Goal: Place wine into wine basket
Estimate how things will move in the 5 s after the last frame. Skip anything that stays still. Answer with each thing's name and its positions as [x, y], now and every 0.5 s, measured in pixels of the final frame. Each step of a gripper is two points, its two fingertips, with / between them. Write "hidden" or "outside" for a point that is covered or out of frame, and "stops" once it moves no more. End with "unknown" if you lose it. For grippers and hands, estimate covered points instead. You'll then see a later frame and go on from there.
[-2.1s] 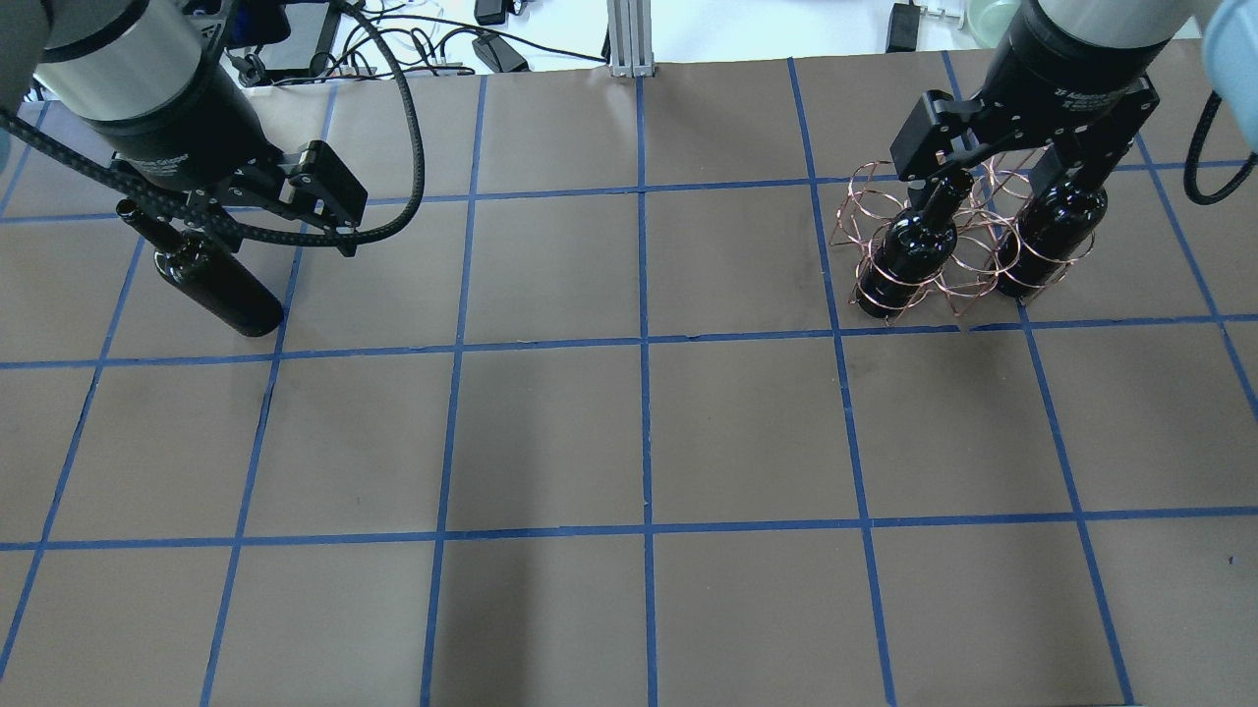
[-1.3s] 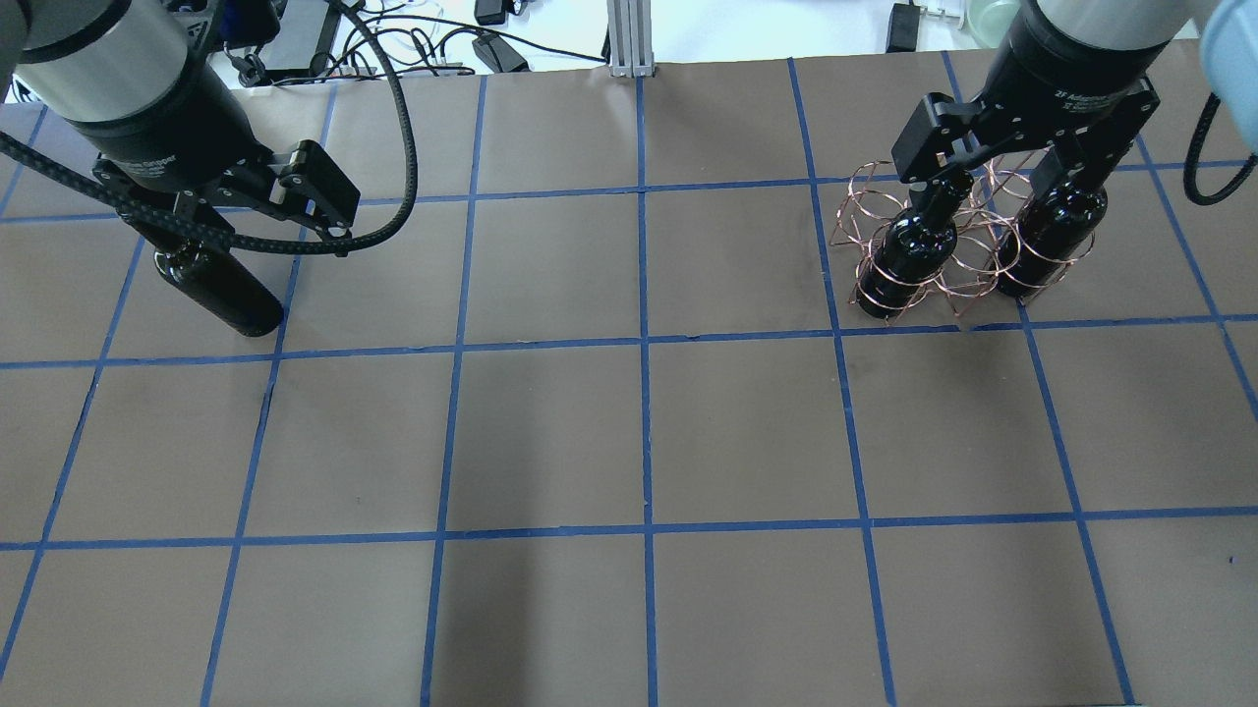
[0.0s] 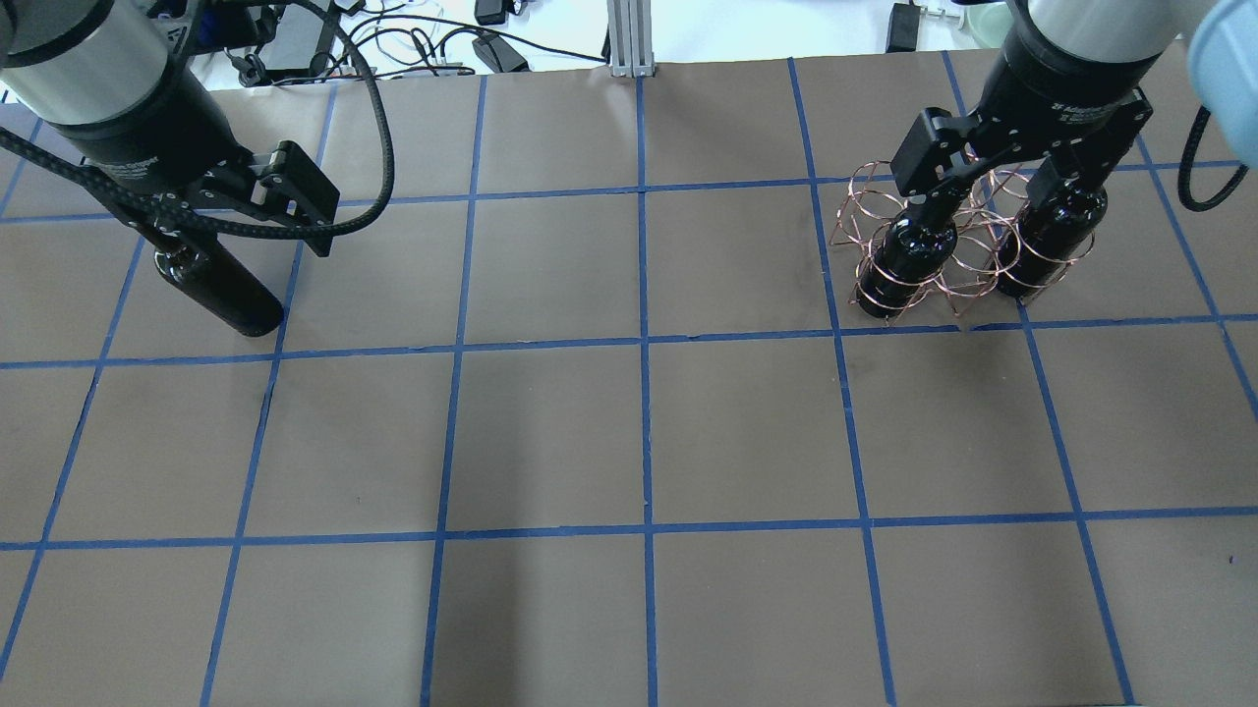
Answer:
dark wine bottle: [212, 277] [212, 277] [212, 277] [212, 277] [212, 277] [212, 277] [212, 277] [211, 277] [236, 275] [270, 272] [305, 269]
robot's left gripper: [215, 248]/[322, 248] [113, 214]/[215, 213] [47, 200]/[140, 199] [80, 203]/[162, 199] [104, 214]/[181, 207] [120, 224]/[185, 218] [123, 230]/[179, 226] [138, 234]/[168, 231] [134, 230]/[161, 228] [145, 219]/[174, 217] [242, 221]/[272, 219]

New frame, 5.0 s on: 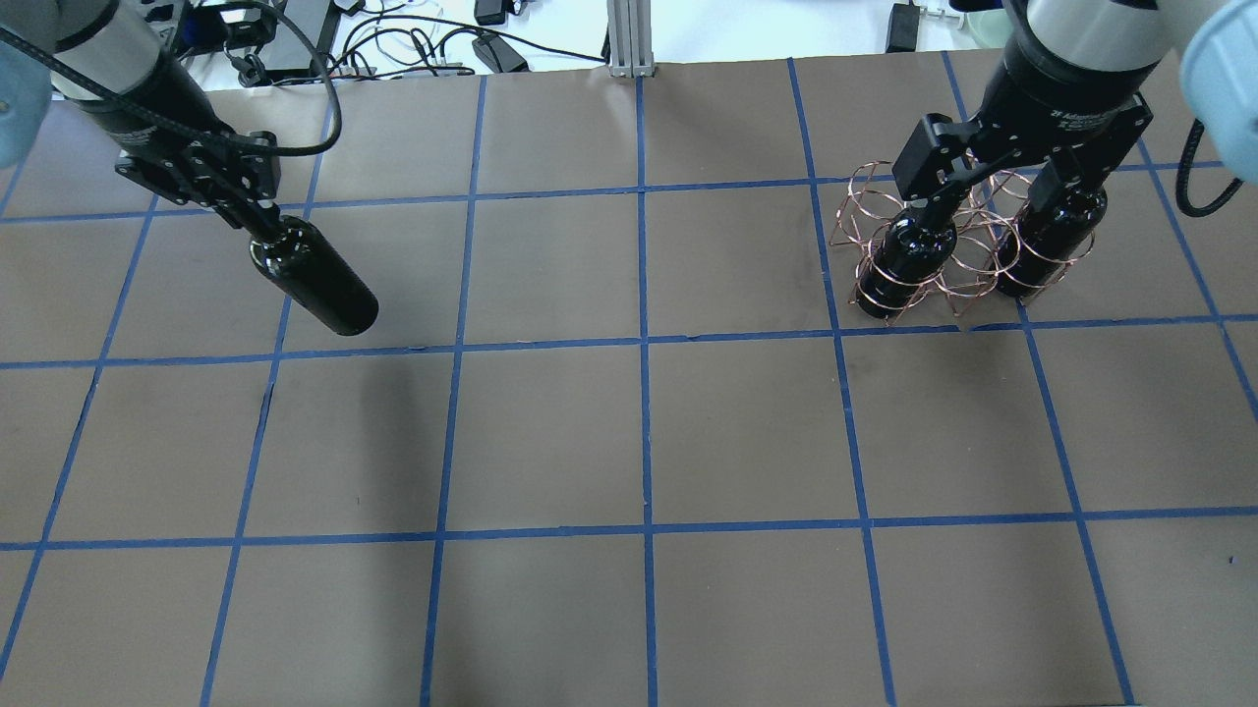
dark wine bottle: [307, 269] [428, 330] [534, 389] [585, 430] [597, 447] [599, 455] stops
robot's left gripper: [248, 223]/[278, 221] [383, 285]/[414, 285] [503, 348]/[534, 353] [558, 385]/[589, 391] [569, 404]/[600, 410] [568, 405]/[599, 412] [562, 403]/[606, 412] [510, 343]/[601, 357] [374, 226]/[466, 217] [204, 202]/[295, 177] [153, 216]/[243, 191]
robot's right gripper: [921, 217]/[1032, 202] [923, 218]/[1034, 203] [926, 220]/[1037, 203] [925, 219]/[1036, 203] [922, 209]/[1033, 193] [922, 182]/[1033, 167] [918, 197]/[1029, 181] [916, 198]/[1026, 184] [848, 220]/[957, 207] [665, 294]/[769, 282] [570, 359]/[667, 351]

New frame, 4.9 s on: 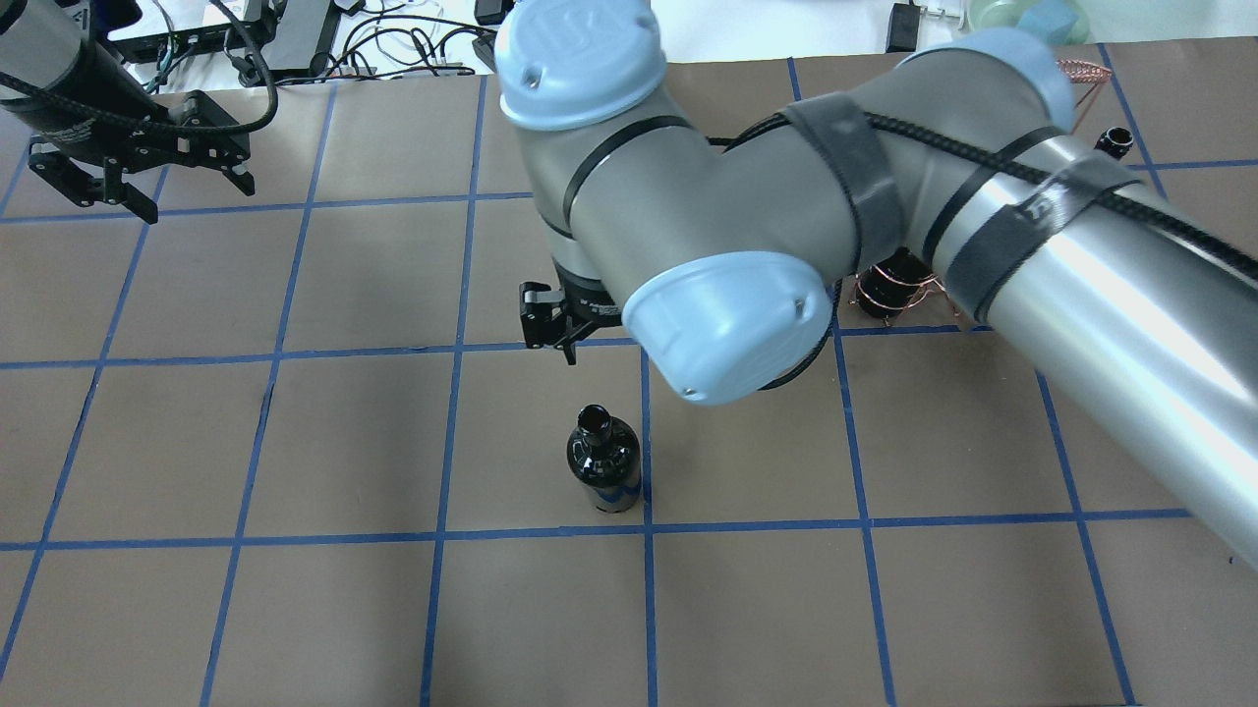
dark wine bottle: [603, 462] [603, 462] [603, 462] [603, 462] [603, 461] [599, 460] [594, 458] [618, 407] [820, 353] [995, 311] [1085, 244]
robot's left gripper: [157, 214]/[247, 188] [139, 222]/[229, 196] [142, 230]/[231, 205] [146, 235]/[234, 210] [148, 236]/[236, 211] [150, 241]/[238, 217] [151, 242]/[238, 218] [151, 242]/[238, 218] [150, 242]/[238, 218] [149, 235]/[240, 214] [165, 220]/[261, 203]
robot's right gripper: [584, 350]/[682, 341] [554, 392]/[648, 383] [553, 438]/[644, 425] [563, 440]/[638, 429] [573, 439]/[637, 430] [589, 437]/[623, 432] [579, 434]/[612, 429] [598, 385]/[632, 381] [807, 311]/[845, 304] [1067, 268]/[1109, 257] [1179, 179]/[1219, 166]

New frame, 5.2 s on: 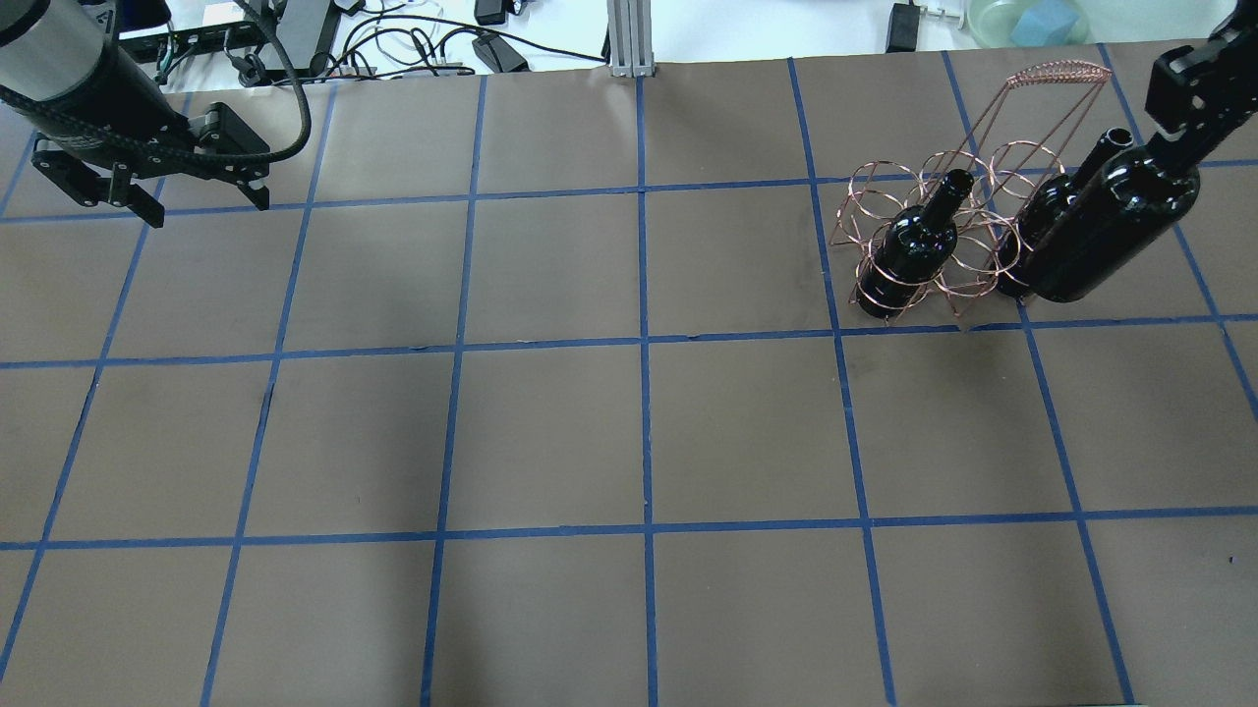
dark wine bottle: [1114, 222] [1067, 188] [1034, 171] [1028, 176] [1023, 181] [1021, 188] [1020, 193] [1014, 204] [1005, 216] [999, 224] [993, 231]
robot's left gripper: [166, 219]/[263, 203] [208, 234]/[306, 223] [220, 246]/[317, 236] [217, 259]/[316, 250] stops
robot's right gripper: [1168, 156]/[1206, 145] [1119, 123]/[1153, 113] [1079, 109]/[1112, 98] [1069, 113]/[1101, 103] [1062, 120]/[1093, 110] [1058, 124]/[1090, 113] [1053, 133]/[1083, 123] [1047, 142]/[1076, 132] [1032, 159]/[1061, 149] [1022, 164]/[1050, 155] [1015, 177]/[1043, 168]

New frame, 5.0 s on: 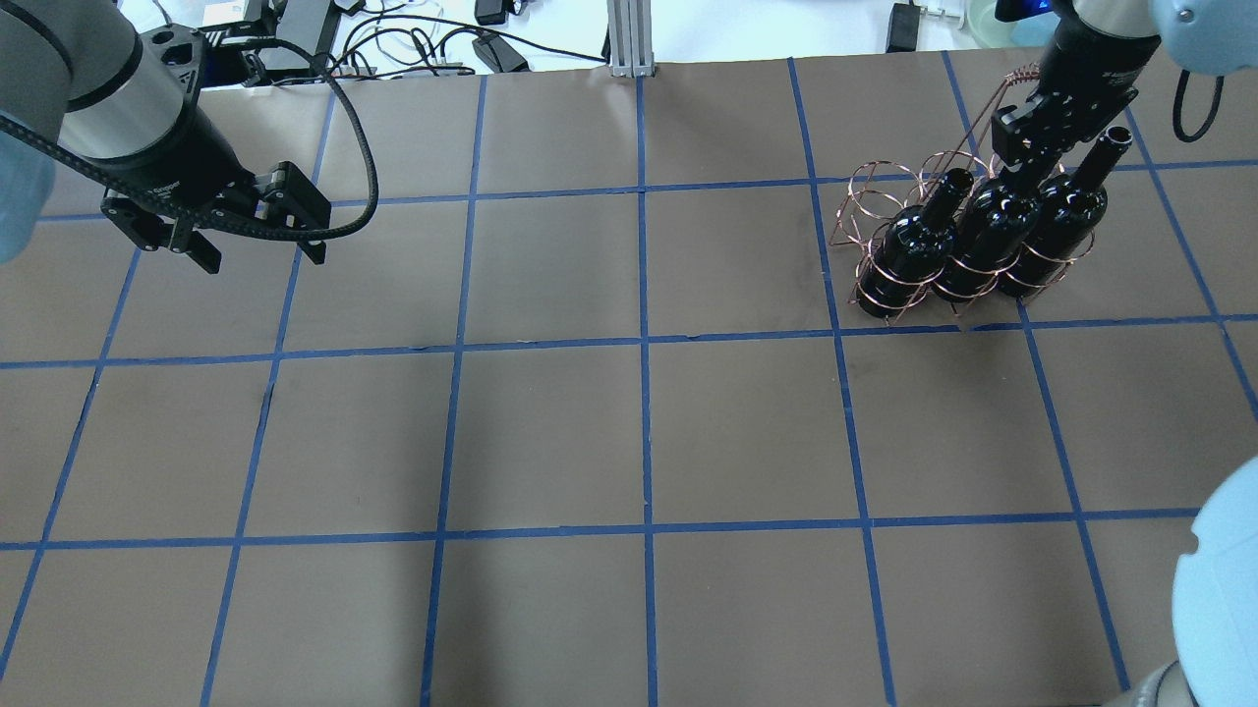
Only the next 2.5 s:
robot's left gripper: [221, 266]/[318, 257] [216, 265]/[313, 256] [217, 269]/[314, 258] [221, 263]/[320, 254] [240, 265]/[343, 262] [240, 269]/[343, 266]
robot's right gripper: [1015, 177]/[1043, 169] [1001, 164]/[1075, 142] [1005, 117]/[1100, 93] [877, 144]/[988, 130] [839, 178]/[950, 167] [835, 176]/[947, 171]

